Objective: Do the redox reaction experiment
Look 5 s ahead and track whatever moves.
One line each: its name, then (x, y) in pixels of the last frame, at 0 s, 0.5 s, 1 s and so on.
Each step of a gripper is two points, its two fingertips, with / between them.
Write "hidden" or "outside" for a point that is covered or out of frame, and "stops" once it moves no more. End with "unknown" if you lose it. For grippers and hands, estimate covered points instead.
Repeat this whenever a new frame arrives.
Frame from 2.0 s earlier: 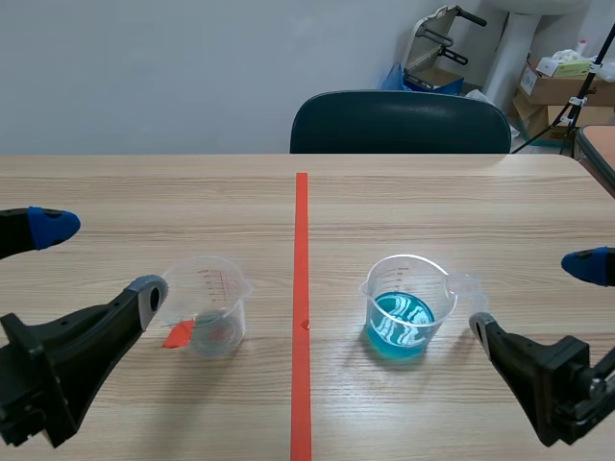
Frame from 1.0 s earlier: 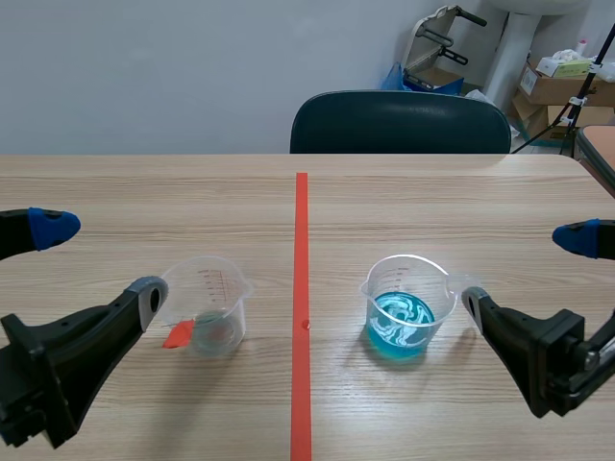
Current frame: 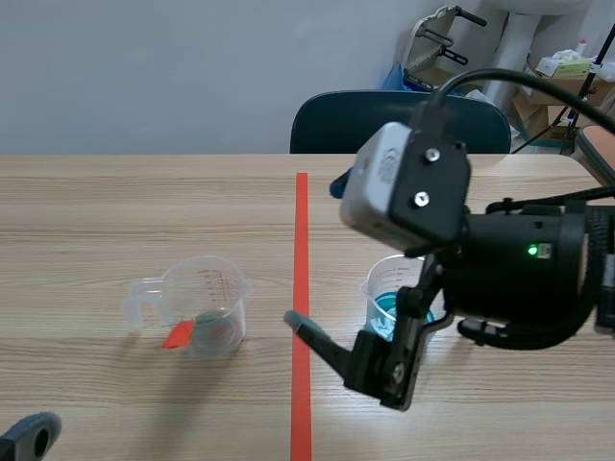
metal strip with red tape tab: (196, 332) (196, 332) (196, 332) (194, 326) (191, 319) (171, 264) (137, 198) (131, 155) (137, 157) stops
robot's left gripper: outside/(31, 403) outside outside stops
robot's right gripper: (301, 306)/(344, 192) (215, 393)/(228, 258) (159, 353)/(181, 229) (164, 315)/(173, 260) (170, 285)/(170, 282) (139, 210)/(140, 207) (91, 68)/(93, 65) (72, 15)/(74, 12) (78, 22)/(81, 20) stops

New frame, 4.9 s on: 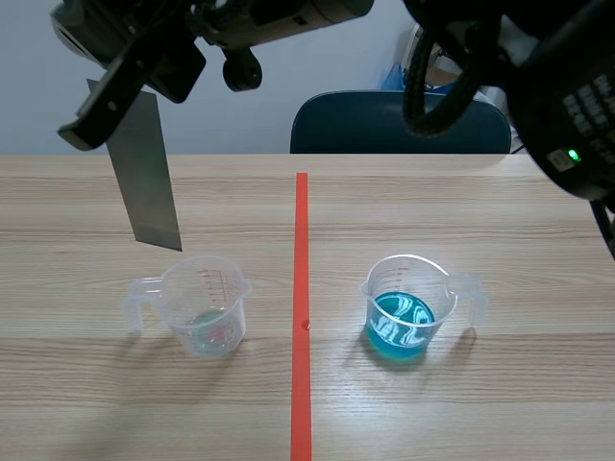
metal strip with red tape tab: (138, 157) (138, 157) (138, 157) (138, 157) (145, 156) (176, 150) (207, 145) (295, 155) (397, 168) (412, 178) (426, 187)
robot's right gripper: (78, 22)/(81, 20) (78, 22)/(81, 20) (78, 22)/(81, 20) (78, 22)/(81, 20) (78, 22)/(81, 20) (86, 28)/(88, 26) (153, 38)/(155, 36) (291, 49)/(292, 47) (389, 75)/(390, 72) (430, 96)/(431, 93) (430, 96)/(431, 93)

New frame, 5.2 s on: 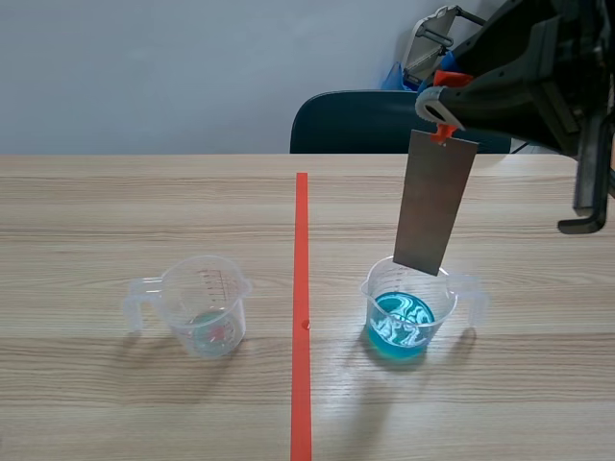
robot's left gripper: outside outside outside outside outside outside outside outside outside/(26, 350) (161, 286)/(161, 286) (258, 275)/(258, 275)

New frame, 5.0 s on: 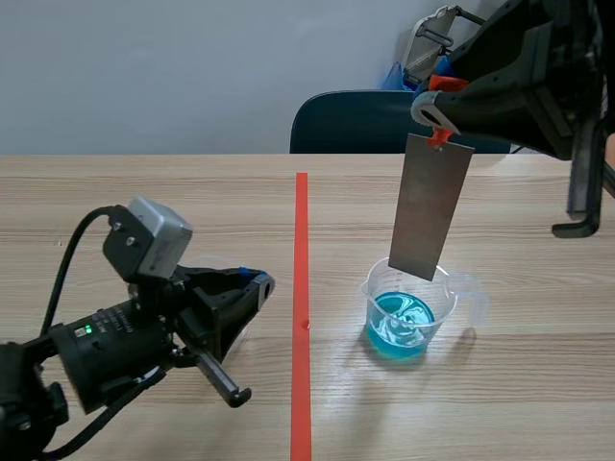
robot's left gripper: (258, 275)/(258, 275) (316, 249)/(316, 249) (364, 260)/(364, 260) (351, 261)/(351, 261) (294, 291)/(294, 291) (271, 342)/(271, 342) (242, 303)/(296, 369) (237, 302)/(297, 374) stops

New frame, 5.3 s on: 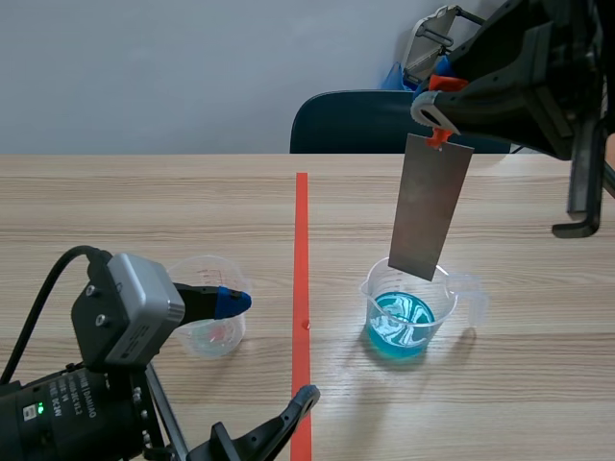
metal strip with red tape tab: (428, 195) (428, 195) (428, 195) (428, 195) (428, 208) (428, 222) (426, 235) (420, 250) (413, 265) (409, 274) (409, 274)
robot's right gripper: (426, 100)/(427, 98) (426, 100)/(426, 97) (426, 100)/(426, 97) (426, 100)/(426, 97) (426, 100)/(426, 97) (423, 122)/(424, 119) (424, 164)/(424, 162) (412, 216)/(413, 214) (405, 226)/(405, 223) stops

